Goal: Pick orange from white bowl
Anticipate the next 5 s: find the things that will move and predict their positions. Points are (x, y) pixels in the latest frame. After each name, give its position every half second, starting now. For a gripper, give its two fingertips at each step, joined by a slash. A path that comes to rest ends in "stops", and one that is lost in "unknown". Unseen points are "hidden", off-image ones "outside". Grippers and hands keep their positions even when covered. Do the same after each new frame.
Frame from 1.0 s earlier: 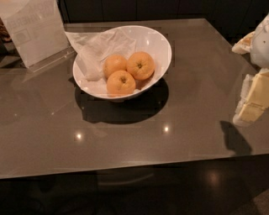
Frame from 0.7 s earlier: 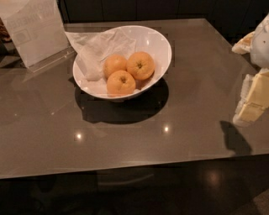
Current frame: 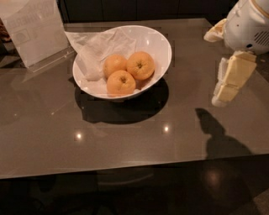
robot gripper: (217, 104)/(205, 38) (198, 93)/(184, 33) (179, 83)/(164, 28) (164, 76)/(148, 26) (157, 76)/(143, 27) (143, 73)/(133, 43) (142, 75)/(132, 42) (144, 79)/(131, 40) (142, 82)/(130, 44) (142, 85)/(131, 48) (143, 86)/(134, 53)

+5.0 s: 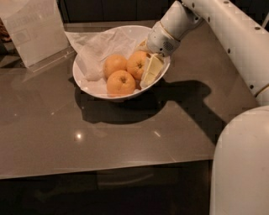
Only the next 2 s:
orange: (141, 66) (141, 66) (142, 67) (143, 62) (143, 53)
robot gripper: (143, 86)/(134, 53) (140, 85)/(136, 54) (140, 82)/(137, 54) (141, 78)/(138, 49) (141, 71)/(138, 39)

